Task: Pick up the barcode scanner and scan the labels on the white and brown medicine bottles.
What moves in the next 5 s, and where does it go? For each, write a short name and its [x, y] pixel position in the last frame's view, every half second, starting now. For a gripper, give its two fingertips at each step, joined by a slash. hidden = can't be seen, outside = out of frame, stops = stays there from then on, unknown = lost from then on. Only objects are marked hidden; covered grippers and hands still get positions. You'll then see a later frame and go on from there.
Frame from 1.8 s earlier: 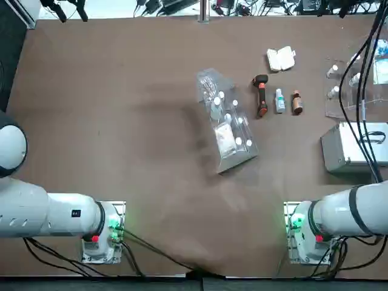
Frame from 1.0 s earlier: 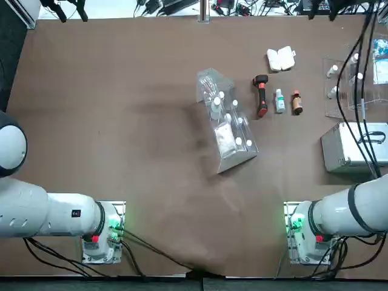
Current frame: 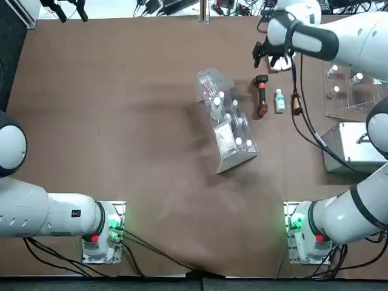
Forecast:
right gripper: [256, 67]/[272, 66] [255, 83]/[270, 81] [256, 90]/[272, 89] [256, 93]/[271, 92] [256, 95]/[271, 95] [256, 96]/[271, 95] [257, 96]/[270, 96] stops

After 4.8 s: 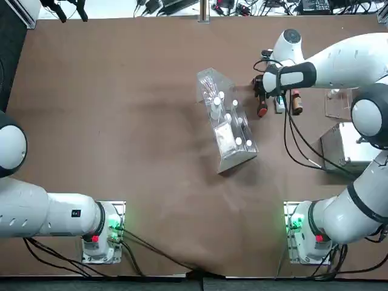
black and orange barcode scanner: [261, 95] [262, 92] [262, 89] [267, 86] [281, 86] [289, 90] [290, 97] [290, 101] [291, 102] stops
right gripper: [256, 97]/[267, 98] [256, 94]/[268, 95] [257, 91]/[268, 92] [262, 89]/[273, 89] [275, 90]/[286, 90] [282, 94]/[294, 93] [283, 101]/[295, 101] [283, 106]/[296, 105] [283, 107]/[296, 106] stops

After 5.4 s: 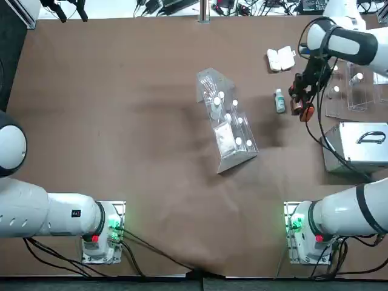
black and orange barcode scanner: [304, 98] [314, 96] [314, 97] [315, 97] [315, 98] [315, 99] [315, 100] [313, 98] [298, 88] [276, 86] [265, 90]
right gripper: [296, 102]/[309, 102] [307, 101]/[319, 101] [307, 102]/[320, 101] [308, 103]/[320, 102] [308, 104]/[321, 103] [308, 105]/[321, 104] [307, 106]/[320, 105] [305, 102]/[318, 102] [291, 92]/[303, 92] [269, 90]/[281, 90] [259, 94]/[271, 94]

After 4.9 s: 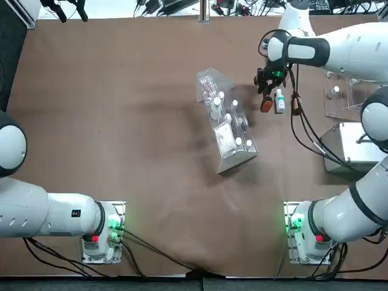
black and orange barcode scanner: [265, 90] [266, 93] [265, 94] [263, 95] [262, 98] [263, 97] [263, 98] stops
right gripper: [259, 93]/[270, 93] [260, 96]/[271, 96] [260, 97]/[271, 97] [258, 98]/[269, 98] [257, 101]/[268, 101] [258, 101]/[269, 100] [258, 101]/[269, 100] [258, 102]/[270, 101] [257, 100]/[271, 100] [259, 91]/[274, 90] [271, 70]/[287, 68]

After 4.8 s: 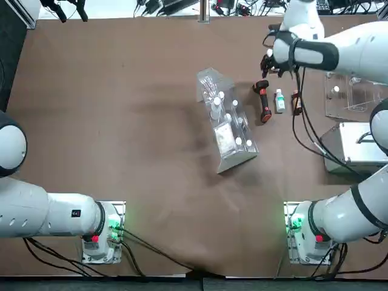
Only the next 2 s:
right gripper: [264, 78]/[280, 77] [284, 53]/[301, 52] [298, 40]/[316, 39] [311, 27]/[331, 26] [320, 18]/[341, 18]

